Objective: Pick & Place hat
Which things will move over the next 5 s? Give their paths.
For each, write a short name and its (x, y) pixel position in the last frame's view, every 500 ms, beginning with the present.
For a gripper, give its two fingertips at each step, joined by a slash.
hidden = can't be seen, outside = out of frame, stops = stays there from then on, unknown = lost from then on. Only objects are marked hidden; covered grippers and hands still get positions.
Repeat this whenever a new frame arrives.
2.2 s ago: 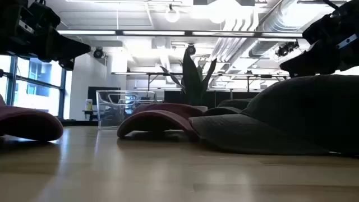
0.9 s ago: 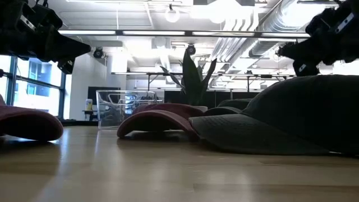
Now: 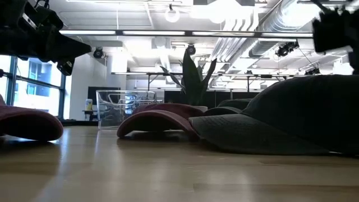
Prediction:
dark gray baseball cap: (300, 117) (302, 118) (304, 90) (307, 62) (297, 41) (266, 31) (282, 51) (297, 72) (300, 59) (307, 65) (323, 73)
robot's left gripper: (89, 34)/(89, 34) (87, 33)/(87, 33) (87, 33)/(87, 33) outside outside outside (234, 7)/outside outside outside outside outside
robot's right gripper: outside (348, 91)/outside (310, 81)/(319, 121) (286, 25)/(285, 27) outside outside outside outside outside outside outside

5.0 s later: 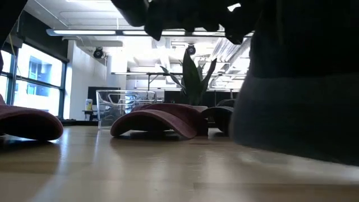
dark gray baseball cap: (323, 73) (320, 77) (318, 82) (306, 90) (279, 105) (282, 108) (275, 107) (276, 106) (296, 99) (309, 90) (300, 90)
robot's left gripper: outside outside outside (191, 48)/(189, 45) (200, 41)/(199, 39) (206, 34)/(205, 32) (245, 42)/(240, 26) (264, 36)/outside outside outside outside
robot's right gripper: outside outside outside (286, 44)/(284, 45) (285, 43)/(268, 61) (327, 82)/(303, 112) (305, 67)/(304, 69) (305, 51)/(304, 52) (341, 28)/(340, 30) (343, 13)/(339, 16) (345, 42)/(304, 67)

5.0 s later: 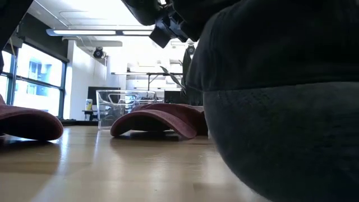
dark gray baseball cap: (300, 90) (300, 90) (299, 80) (295, 70) (294, 67) (297, 70) (302, 96) (299, 97) (291, 83) (255, 31) (161, 34)
robot's left gripper: outside outside outside outside outside outside outside (292, 5)/outside outside outside outside
robot's right gripper: (345, 42)/(304, 67) outside outside/(327, 48) outside/(339, 17) outside outside (337, 20)/(336, 21) (327, 24)/(326, 24) (318, 25)/(308, 33) outside/(325, 14) (304, 24)/(286, 36)

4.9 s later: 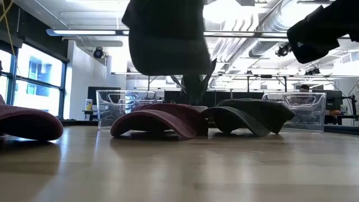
dark gray baseball cap: (167, 31) (137, 47) (139, 70) (140, 89) (139, 93) stops
robot's left gripper: outside (153, 8)/(153, 8) (148, 38)/(148, 38) (141, 61)/(141, 61) (141, 67)/(141, 67) (139, 67)/(140, 68) (132, 58)/(135, 57) (141, 42)/(142, 37) (189, 9)/outside (218, 28)/(215, 14) (216, 28)/(211, 8)
robot's right gripper: (311, 20)/(291, 33) (287, 43)/(274, 51) (288, 53)/(276, 60) (287, 52)/(275, 60) (289, 52)/(276, 60) (290, 52)/(277, 60) (292, 51)/(278, 60) (288, 55)/(276, 63) (315, 58)/(303, 77) outside outside

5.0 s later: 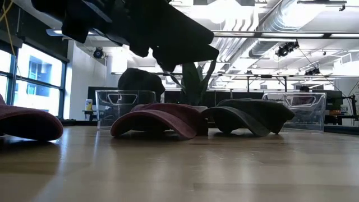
maroon baseball cap: hidden hidden hidden (334, 126) (334, 126) (325, 129) (272, 65) (295, 113) (303, 129) (303, 129) (295, 129)
robot's left gripper: (216, 28)/(211, 8) (216, 19)/outside outside (227, 3)/outside (229, 10)/outside outside outside outside (261, 12)/outside (299, 61)/(305, 58) (315, 121)/(315, 121)
robot's right gripper: outside outside outside (293, 73)/(288, 86) outside outside outside (358, 89)/(356, 90) outside outside outside

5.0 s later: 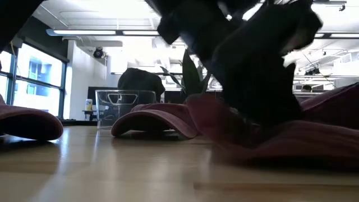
maroon baseball cap: (294, 129) (284, 129) (281, 128) (273, 123) (266, 114) (273, 91) (310, 47) (326, 39) (298, 94) (291, 113) (287, 127)
robot's left gripper: (317, 118)/(317, 118) (264, 38)/(264, 37) (219, 66)/(219, 66) (280, 17)/(280, 16) (272, 53)/(270, 52) (255, 78)/(257, 77) (237, 21)/(234, 16) outside (239, 11)/outside (222, 10)/outside (199, 35)/(195, 24)
robot's right gripper: outside outside outside (329, 147)/(327, 146) (312, 88)/(312, 88) (301, 26)/(301, 26) outside (341, 25)/(341, 25) (330, 32)/(323, 44) (287, 46)/(269, 71) (264, 97)/(251, 112)

